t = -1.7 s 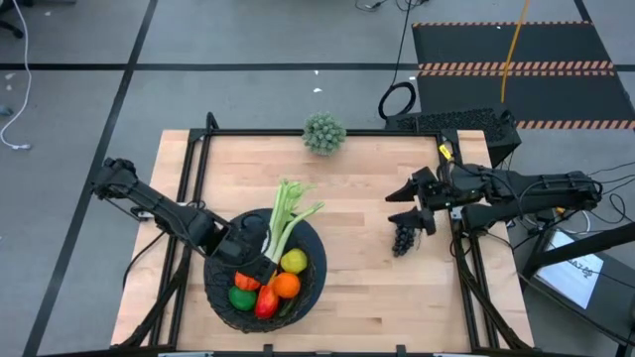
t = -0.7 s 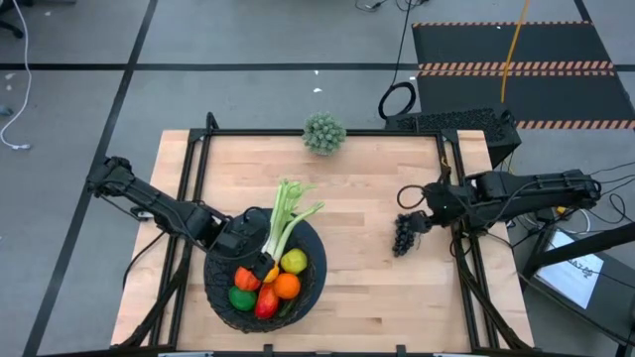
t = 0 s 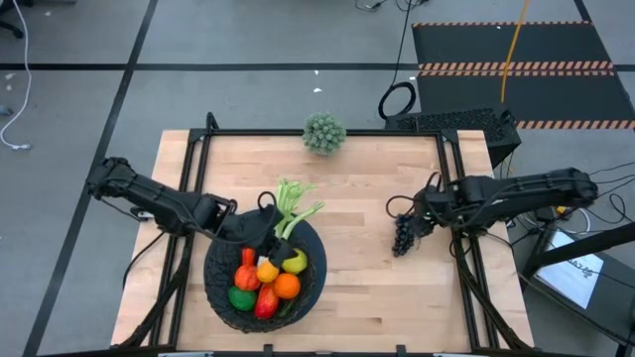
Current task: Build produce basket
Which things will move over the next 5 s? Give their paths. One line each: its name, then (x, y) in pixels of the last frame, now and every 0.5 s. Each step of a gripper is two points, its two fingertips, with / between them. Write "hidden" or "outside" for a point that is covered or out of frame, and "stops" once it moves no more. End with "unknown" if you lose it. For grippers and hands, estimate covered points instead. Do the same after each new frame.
dark grape bunch: (404, 239) (404, 239) (404, 239) (404, 239) (402, 239) (398, 240) (388, 232) (369, 210) (372, 190) (384, 173) (389, 181)
robot's left gripper: (290, 250)/(297, 256) (301, 237)/(307, 241) (302, 235)/(308, 239) (303, 231)/(309, 234) (304, 230)/(309, 234) (303, 231)/(309, 235) (304, 231)/(308, 235) (303, 233)/(308, 238) (305, 235)/(309, 240) (307, 234)/(311, 240) (310, 230)/(314, 235)
robot's right gripper: (421, 229)/(435, 222) (419, 230)/(429, 220) (418, 232)/(428, 222) (420, 233)/(429, 226) (422, 230)/(425, 228) (417, 237)/(417, 237) (389, 233)/(389, 233) (374, 209)/(374, 209) (381, 181)/(381, 181) (395, 153)/(395, 153) (398, 162)/(398, 162)

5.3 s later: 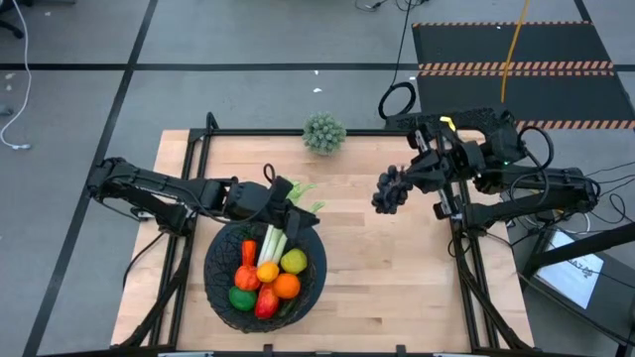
dark grape bunch: (390, 190) (396, 182) (403, 173) (405, 176) (391, 189) (363, 189) (337, 181) (323, 184) (323, 183) (293, 191) (253, 223)
robot's left gripper: (315, 218)/(320, 222) (316, 211)/(321, 214) (316, 209)/(321, 211) (315, 202)/(321, 204) (323, 184)/(327, 188) (324, 169)/(328, 178) (322, 169)/(330, 188) (328, 163)/(333, 176) (334, 167)/(334, 168) (308, 177)/(309, 177) (255, 228)/(255, 228)
robot's right gripper: (402, 173)/(402, 173) (407, 174)/(407, 174) (415, 163)/(415, 163) (416, 164)/(416, 164) (403, 172)/(403, 172) (368, 179)/(368, 179) (341, 168)/(341, 168) (330, 168)/(330, 168) stops

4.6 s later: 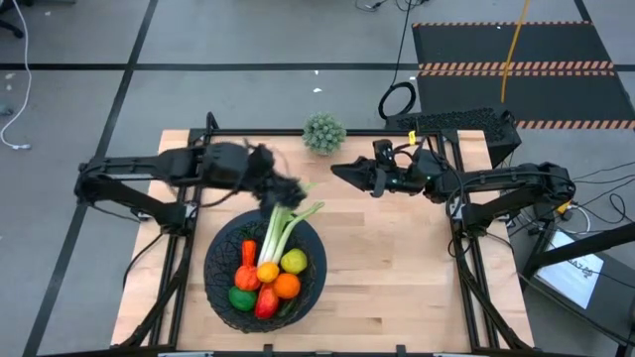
dark grape bunch: (286, 193) (245, 230) (228, 253) (247, 255) (256, 256) stops
robot's left gripper: (299, 184)/(299, 184) (247, 236)/(247, 237) (236, 253)/(236, 254) (262, 250)/(263, 254) (279, 223)/(281, 235) (290, 197)/(291, 204) (284, 201)/(284, 202) (262, 197)/(262, 199) (259, 197)/(259, 198) (254, 201)/(254, 201) (253, 200)/(253, 201)
robot's right gripper: (333, 170)/(331, 167) (333, 171)/(331, 168) (333, 171)/(331, 169) (333, 173)/(331, 170) (342, 194)/(338, 188) (368, 192)/(367, 190) (372, 184)/(371, 184) (364, 193)/(364, 193) (376, 207)/(376, 207) (387, 215)/(387, 215) (395, 213)/(395, 213)

